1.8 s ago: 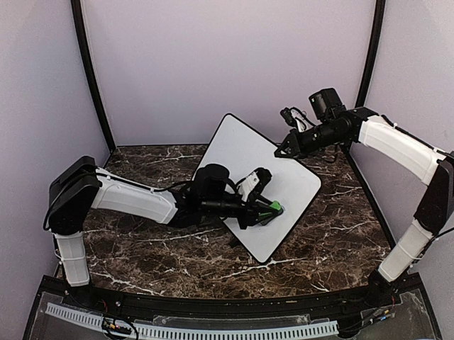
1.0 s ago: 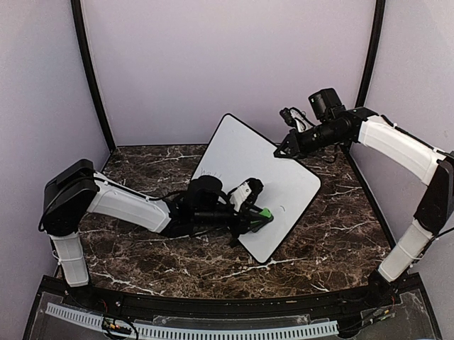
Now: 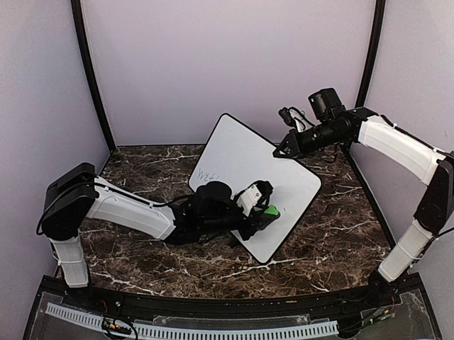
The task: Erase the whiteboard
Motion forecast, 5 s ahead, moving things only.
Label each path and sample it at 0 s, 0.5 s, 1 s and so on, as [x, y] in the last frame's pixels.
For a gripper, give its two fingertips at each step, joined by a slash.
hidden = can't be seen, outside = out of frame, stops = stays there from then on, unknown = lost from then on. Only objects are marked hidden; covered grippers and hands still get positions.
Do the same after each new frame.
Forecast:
green and black eraser: [268, 216] [277, 209] [277, 207] [294, 185] [297, 179] [306, 193] [296, 188] [275, 175] [215, 180] [202, 182] [198, 179]
robot's left gripper: [268, 209]/[272, 215] [281, 198]/[285, 204] [272, 204]/[277, 210] [297, 170]/[302, 176] [301, 171]/[306, 177] [311, 187]/[315, 194] [294, 179]/[299, 185] [275, 166]/[281, 171] [213, 174]/[219, 178] [189, 175]/[194, 178] [199, 174]/[203, 177]

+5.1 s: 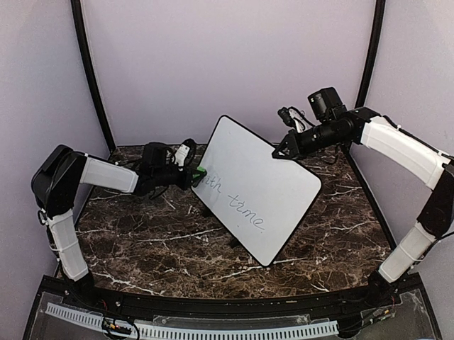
green and black eraser: [198, 176] [197, 177] [195, 181] [195, 178] [195, 173] [193, 183] [192, 188] [197, 169] [193, 183] [195, 185] [194, 181]
robot's left gripper: [198, 171]/[203, 174] [198, 173]/[202, 175] [196, 177]/[200, 179] [196, 175]/[200, 177] [196, 165]/[200, 167] [195, 177]/[199, 179] [193, 185]/[197, 186] [198, 164]/[202, 166] [194, 180]/[198, 181] [198, 181]/[202, 182] [192, 174]/[196, 173]

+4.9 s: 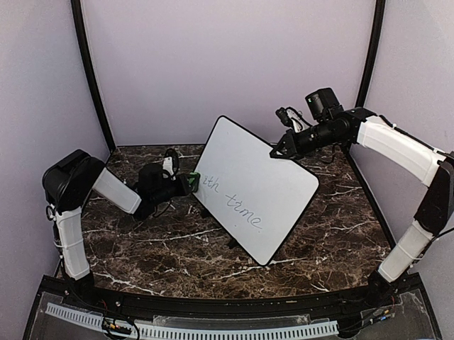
green and black eraser: [194, 182] [194, 177] [194, 189] [196, 179] [196, 188] [197, 179] [198, 177] [209, 183] [203, 182] [204, 182] [209, 179]
robot's left gripper: [192, 177]/[196, 177] [194, 173]/[198, 171] [195, 187]/[198, 185] [197, 176]/[200, 173] [196, 187]/[200, 185] [199, 176]/[202, 174] [198, 174]/[201, 172] [211, 180]/[214, 178] [202, 181]/[205, 178] [202, 179]/[206, 177] [210, 177]/[213, 175]

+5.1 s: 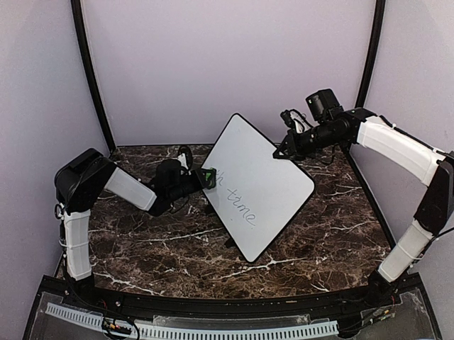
green and black eraser: [210, 178] [211, 174] [209, 180] [208, 186] [206, 192] [213, 178] [206, 196] [217, 181] [211, 195] [215, 179] [202, 200]
robot's left gripper: [210, 175]/[214, 173] [211, 170]/[215, 169] [209, 185]/[213, 185] [215, 172]/[219, 173] [208, 187]/[212, 188] [213, 173]/[218, 174] [208, 192]/[212, 193] [218, 175]/[222, 176] [212, 192]/[215, 194] [218, 171]/[222, 172] [202, 197]/[206, 197]

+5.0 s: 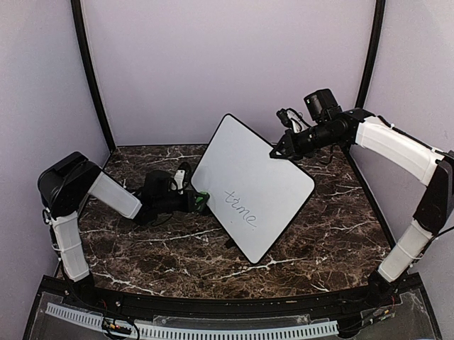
green and black eraser: [201, 202] [204, 199] [215, 186] [217, 192] [219, 198] [223, 196] [221, 204] [217, 214] [226, 199] [229, 193] [221, 209]
robot's left gripper: [202, 197]/[206, 198] [205, 195]/[209, 196] [216, 181]/[220, 182] [218, 194]/[222, 195] [220, 194]/[224, 196] [225, 191]/[229, 192] [223, 199]/[227, 201] [218, 210]/[222, 212] [227, 193]/[232, 196] [230, 187]/[235, 190] [222, 205]/[226, 208]

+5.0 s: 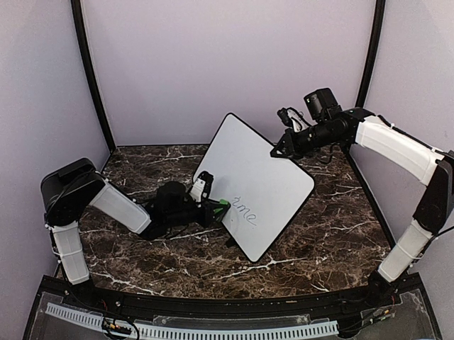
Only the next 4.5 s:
green and black eraser: [221, 210] [226, 204] [230, 194] [224, 217] [229, 212] [237, 199] [234, 204] [228, 216] [224, 224] [227, 221]
robot's left gripper: [222, 206]/[226, 208] [226, 201]/[230, 203] [232, 190]/[236, 192] [226, 212]/[230, 215] [228, 211]/[232, 214] [240, 189]/[244, 192] [231, 205]/[236, 208] [225, 219]/[229, 223] [226, 219]/[230, 222] [230, 215]/[234, 219]

